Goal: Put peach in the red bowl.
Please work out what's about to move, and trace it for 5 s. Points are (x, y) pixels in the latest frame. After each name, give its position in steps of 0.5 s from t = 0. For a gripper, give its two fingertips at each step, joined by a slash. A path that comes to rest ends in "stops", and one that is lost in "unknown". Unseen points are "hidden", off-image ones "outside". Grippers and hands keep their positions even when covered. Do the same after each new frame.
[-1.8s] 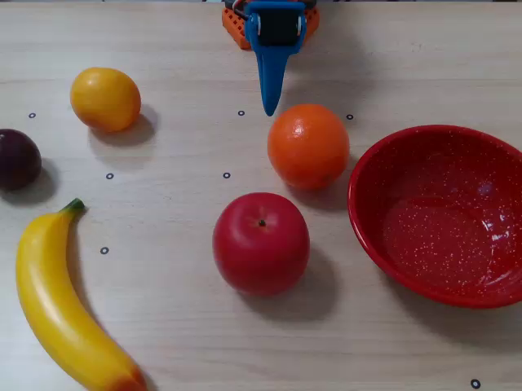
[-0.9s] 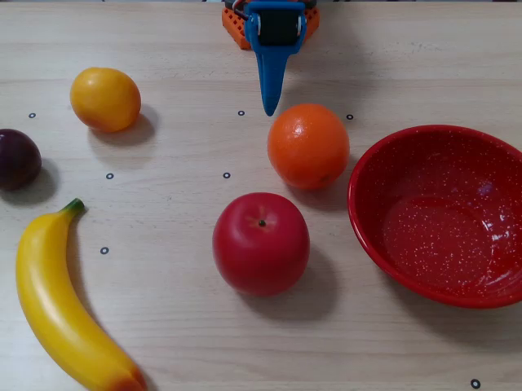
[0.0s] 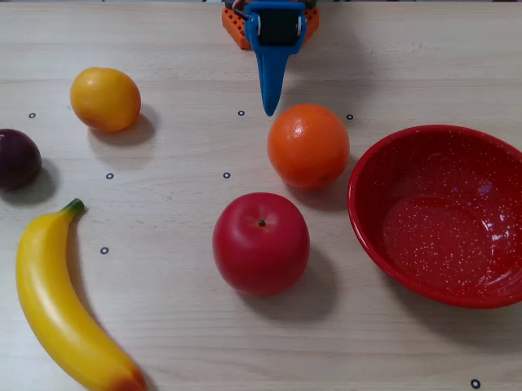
blue robot gripper: (270, 112)/(270, 114) (270, 112)/(270, 114) (247, 100)/(247, 102) (225, 88)/(223, 90) (196, 76)/(195, 77) (147, 51)/(146, 53) (112, 44)/(110, 47) (96, 41)/(95, 46) (95, 40)/(99, 48) (104, 51)/(113, 65) (103, 58)/(112, 75)

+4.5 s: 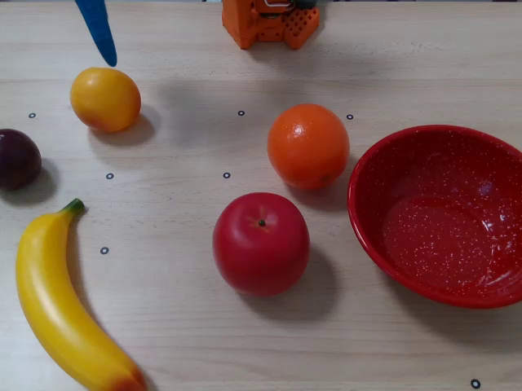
blue robot gripper: (104, 51)/(113, 65) (103, 58)/(112, 75) (101, 66)/(111, 84) (99, 74)/(111, 94) (97, 81)/(113, 109) (95, 84)/(113, 114) (100, 86)/(123, 122) stops

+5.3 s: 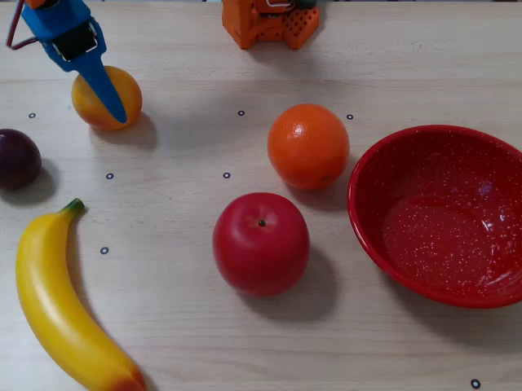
yellow-orange peach: (107, 98) (103, 95) (99, 91) (95, 90) (119, 93) (226, 99) (357, 82) (445, 76) (492, 116) (465, 171) (455, 188)
blue robot gripper: (100, 86)/(123, 122) (96, 81)/(119, 120) (92, 77)/(116, 118) (87, 74)/(113, 119) (100, 71)/(144, 124) (187, 80)/(266, 127) (305, 80)/(412, 101) (390, 88)/(500, 91) (437, 124)/(520, 138) (417, 169)/(519, 189) (410, 183)/(505, 206)

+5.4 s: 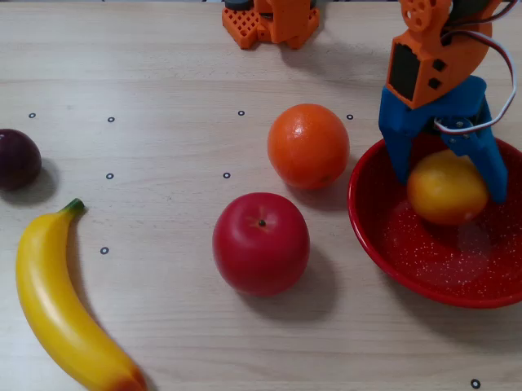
yellow-orange peach: (448, 187) (452, 195) (455, 199) stops
blue robot gripper: (404, 182)/(498, 201) (405, 182)/(513, 198) (389, 157)/(455, 166) (369, 125)/(379, 126) (319, 71)/(327, 70) (275, 31)/(280, 30) (264, 27)/(266, 27) (263, 61)/(266, 61) (269, 102)/(270, 103) (273, 115)/(274, 117) (272, 116)/(272, 118)

